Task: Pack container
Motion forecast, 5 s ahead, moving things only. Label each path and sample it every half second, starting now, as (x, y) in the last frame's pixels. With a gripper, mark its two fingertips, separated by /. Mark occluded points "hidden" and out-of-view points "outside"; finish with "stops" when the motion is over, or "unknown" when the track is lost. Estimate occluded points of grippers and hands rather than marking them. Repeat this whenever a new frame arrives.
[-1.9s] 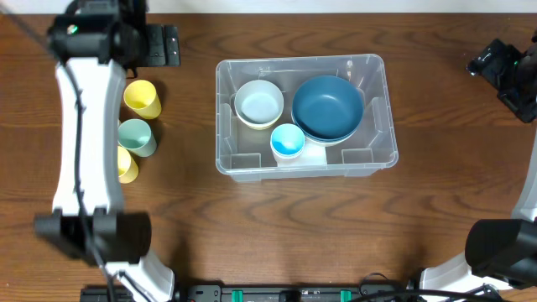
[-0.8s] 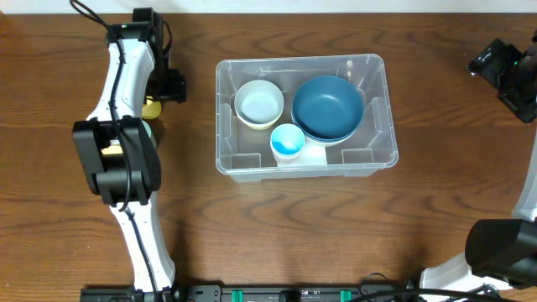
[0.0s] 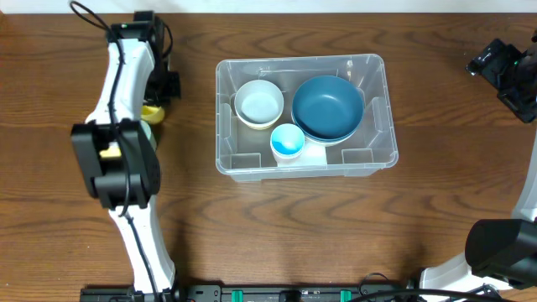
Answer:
yellow cup: (148, 105) (170, 78) hidden (287, 128) (288, 133) (288, 135) stops
robot's left gripper: (161, 103)/(162, 103) (210, 79)/(211, 79) (294, 123)/(295, 123) (294, 136)/(295, 137) (295, 139)/(296, 140) (279, 135)/(297, 149) (172, 88)/(204, 92) (144, 106)/(171, 104) (138, 126)/(161, 121) (151, 140)/(164, 137) (157, 143)/(158, 143)

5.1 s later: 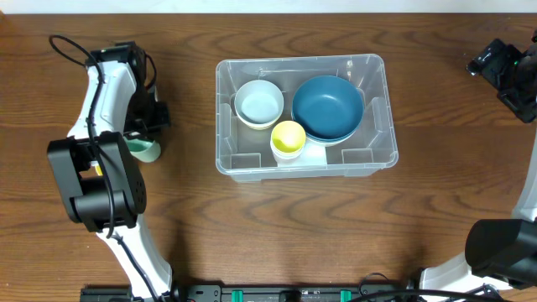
mint green cup: (142, 143) (171, 110) (222, 126) (244, 144) (244, 150) (245, 152) (243, 155) stops
robot's left gripper: (157, 140)/(158, 140) (203, 101)/(204, 101) (254, 129)/(255, 129) (257, 149)/(258, 149) (257, 156)/(258, 156) (258, 156)/(259, 156) (255, 164)/(256, 164) (248, 162)/(263, 164) (232, 115)/(250, 117) (117, 83)/(148, 76) (89, 107)/(115, 97)

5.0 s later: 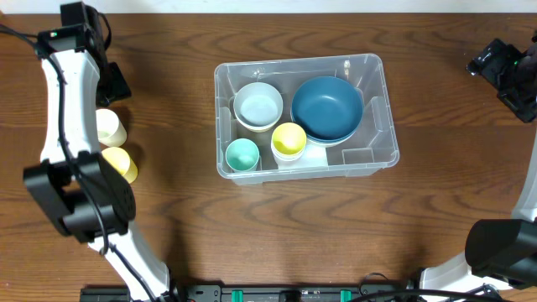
white cup: (106, 128) (106, 128) (142, 115) (179, 102) hidden hidden (240, 154) stops
robot's left gripper: (91, 109)/(116, 99) (120, 120)/(124, 118) (134, 113)/(135, 112) (200, 88)/(201, 88) (243, 135)/(244, 136) (241, 152)/(242, 152) (254, 164)/(255, 165) (255, 160)/(255, 161) (238, 150)/(262, 165) (205, 130)/(234, 138) (129, 139)/(158, 131)

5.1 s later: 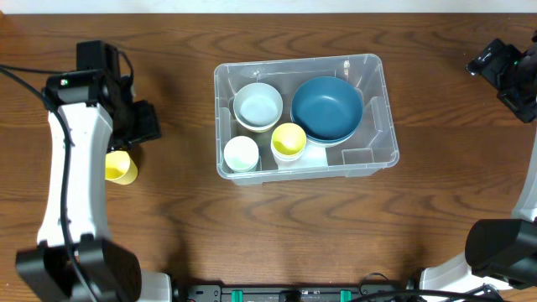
yellow cup: (117, 165) (117, 165) (119, 165) (125, 164) (163, 144) hidden (235, 149) (238, 152) stops
robot's left gripper: (126, 144)/(154, 134) (123, 156)/(149, 145) (125, 161)/(146, 152) (142, 160)/(142, 159) (182, 143)/(182, 142) (216, 143)/(217, 143) (247, 156)/(248, 156) (237, 152)/(256, 161) (236, 150)/(257, 160) (195, 141)/(244, 159) (166, 162)/(220, 183)

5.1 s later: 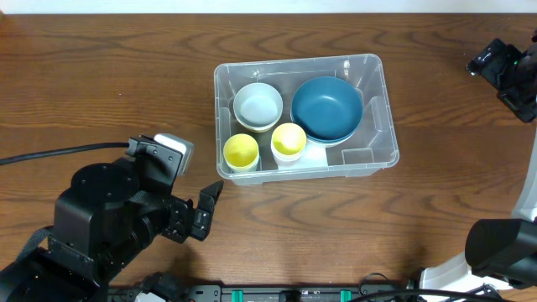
robot's left gripper: (166, 162)/(220, 183) (121, 185)/(180, 201) (51, 218)/(123, 218) (99, 146)/(161, 149) (138, 155)/(188, 160) (155, 164)/(200, 168) (161, 174)/(204, 178) stops
robot's right gripper: (476, 70)/(514, 104) (476, 70)/(514, 104) (476, 70)/(514, 104) (476, 70)/(514, 104) (476, 70)/(514, 104) (476, 70)/(514, 104) (476, 70)/(514, 104) (476, 70)/(514, 104) (472, 74)/(510, 108) (391, 101)/(434, 113) (388, 110)/(405, 115)

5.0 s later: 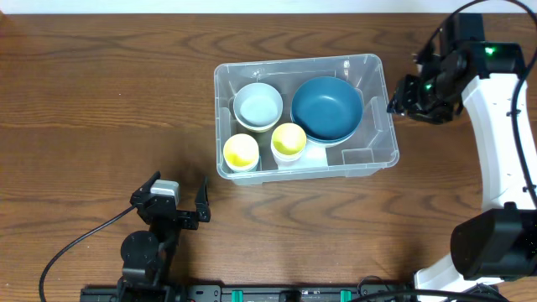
robot's right gripper: (388, 110)/(405, 115) (364, 140)/(364, 140) (382, 150)/(382, 150) (388, 159)/(388, 159) (388, 163)/(388, 163) (386, 168)/(386, 168) (374, 150)/(389, 153) (375, 117)/(425, 121) (373, 115)/(425, 121) (395, 61)/(450, 65) (437, 120)/(489, 133)

